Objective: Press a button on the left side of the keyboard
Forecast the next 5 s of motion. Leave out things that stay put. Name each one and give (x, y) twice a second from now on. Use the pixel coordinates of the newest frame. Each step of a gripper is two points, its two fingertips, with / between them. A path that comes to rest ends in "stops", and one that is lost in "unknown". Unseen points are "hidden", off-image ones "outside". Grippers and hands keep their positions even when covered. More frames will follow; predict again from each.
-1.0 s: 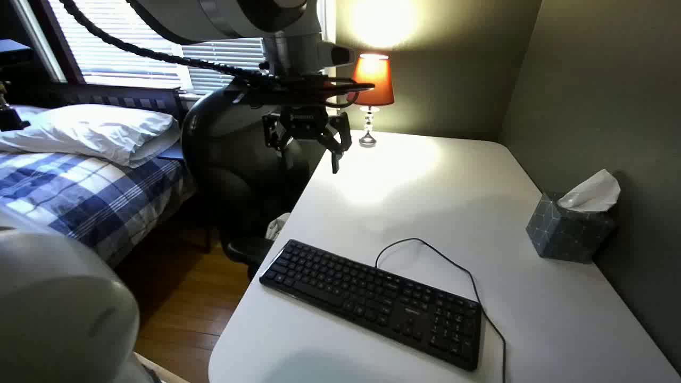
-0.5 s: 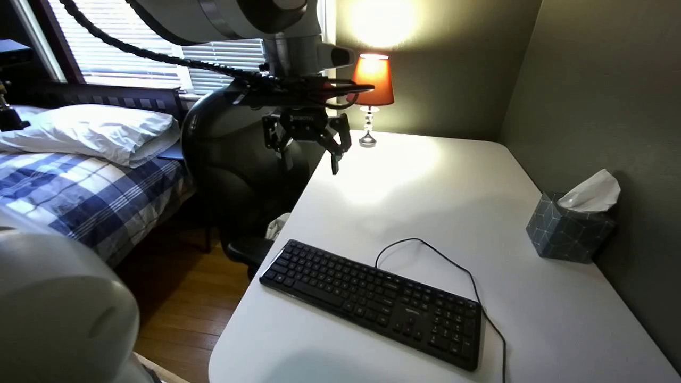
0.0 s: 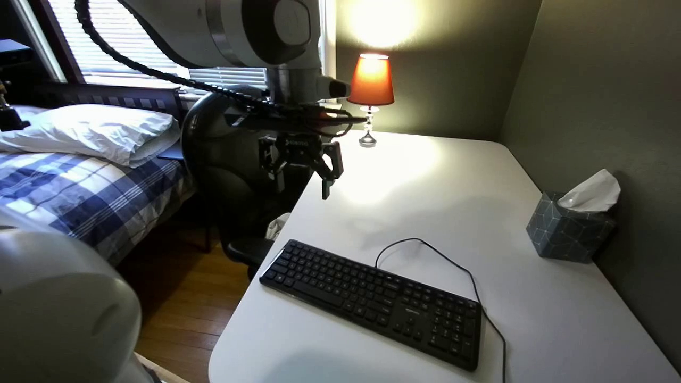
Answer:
gripper: (326, 197)/(283, 192) (310, 227)/(280, 220) (298, 241)/(292, 239) (304, 246)/(303, 246) (306, 253)/(305, 253) (307, 257)/(307, 257) (306, 261)/(306, 261) stops

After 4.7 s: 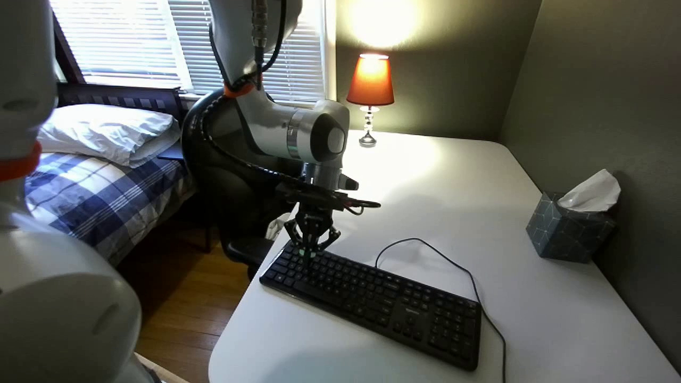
gripper: (308, 266)/(307, 266) (308, 264)/(308, 264) (308, 264)/(308, 264) (310, 263)/(310, 263) (310, 264)/(310, 264) (310, 264)/(310, 264) (310, 264)/(310, 264) (310, 263)/(310, 263) (314, 259)/(309, 258) (325, 252)/(298, 247) (333, 239)/(296, 232)

